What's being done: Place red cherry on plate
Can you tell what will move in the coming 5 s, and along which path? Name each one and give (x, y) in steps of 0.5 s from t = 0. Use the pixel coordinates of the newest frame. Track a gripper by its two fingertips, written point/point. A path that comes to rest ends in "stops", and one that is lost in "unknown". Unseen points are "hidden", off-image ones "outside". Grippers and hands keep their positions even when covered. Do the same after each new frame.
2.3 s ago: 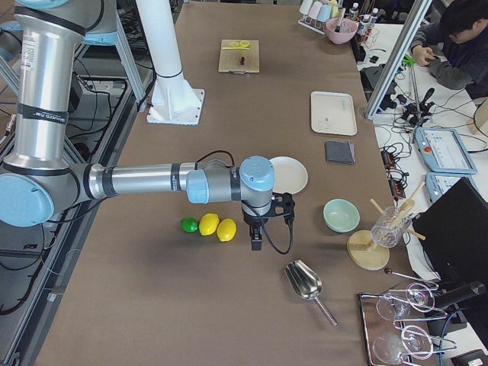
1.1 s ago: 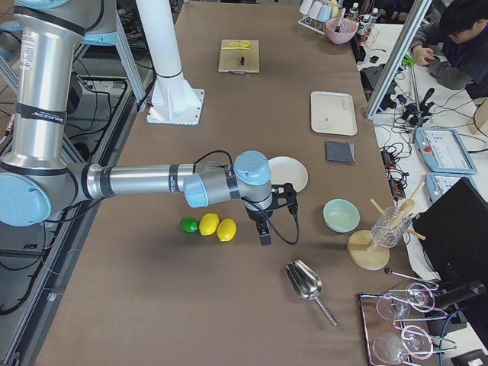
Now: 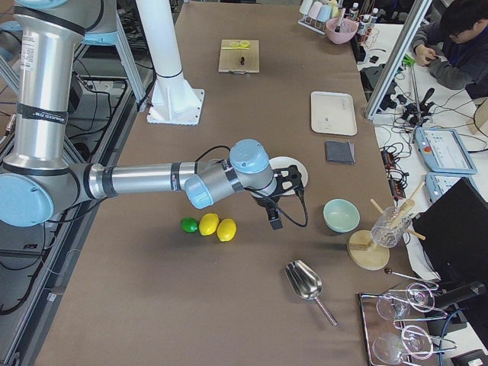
round white plate: (284, 175) (284, 175) (284, 175) (284, 175) (283, 173) (282, 163) (282, 135) (282, 107) (279, 102) (275, 101) (271, 101)
robot's left gripper: outside outside/(288, 1) outside/(288, 1) outside/(288, 1) outside/(288, 1) outside/(288, 1) outside/(288, 1) outside/(288, 1) outside/(288, 1) outside/(288, 2) (290, 3)/(288, 6)
robot's right gripper: (273, 199)/(279, 224) (281, 179)/(283, 201) (284, 174)/(284, 193) (281, 185)/(281, 202) (279, 190)/(278, 197) (279, 182)/(279, 184) (287, 150)/(287, 151) (279, 119)/(279, 120) (265, 111)/(264, 112) (267, 107)/(266, 112) (285, 99)/(281, 114)

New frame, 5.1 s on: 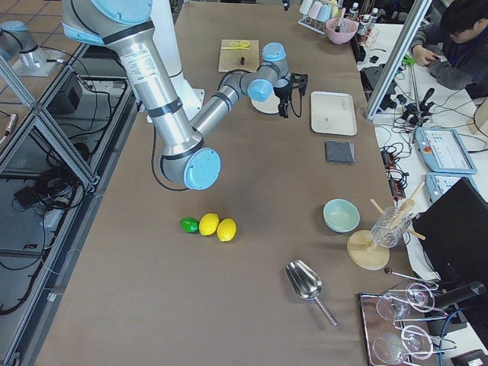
dark red cherry: (242, 62) (242, 62) (242, 62) (242, 62) (242, 62) (242, 62) (243, 62) (248, 67) (261, 79) (275, 91) (276, 95)
robot's left gripper: (288, 8)/(286, 11) (270, 31)/(269, 34) (254, 46)/(251, 51) (246, 55)/(243, 60) (244, 57)/(242, 61) (243, 59)/(242, 62) (243, 60)/(241, 62) (245, 60)/(244, 61) (258, 69)/(257, 70) (274, 86)/(274, 87) (278, 89)/(278, 93)
robot's right gripper: (289, 101)/(285, 117) (303, 126)/(303, 145) (302, 151)/(305, 172) (300, 156)/(302, 178) (300, 158)/(302, 179) (300, 158)/(302, 180) (300, 158)/(302, 180) (300, 158)/(302, 180) (297, 166)/(299, 189) (292, 180)/(293, 204) (273, 203)/(272, 228)

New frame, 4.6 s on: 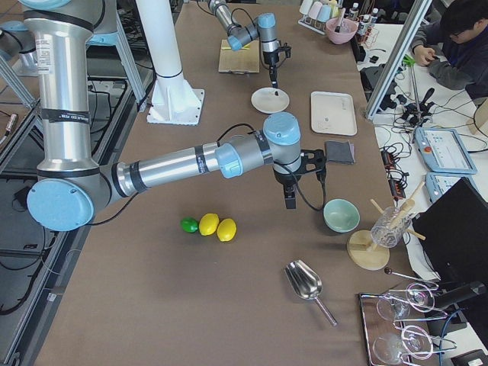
dark red cherry: (276, 92) (276, 96) (277, 99) stops
robot's left gripper: (275, 87)/(275, 88) (278, 88)/(278, 93) (281, 61)/(281, 68) (294, 17)/(291, 25) outside/(289, 3) outside outside outside outside stops
robot's right gripper: (290, 182)/(292, 206) (271, 205)/(271, 230) (262, 215)/(259, 240) (258, 225)/(258, 251) stops

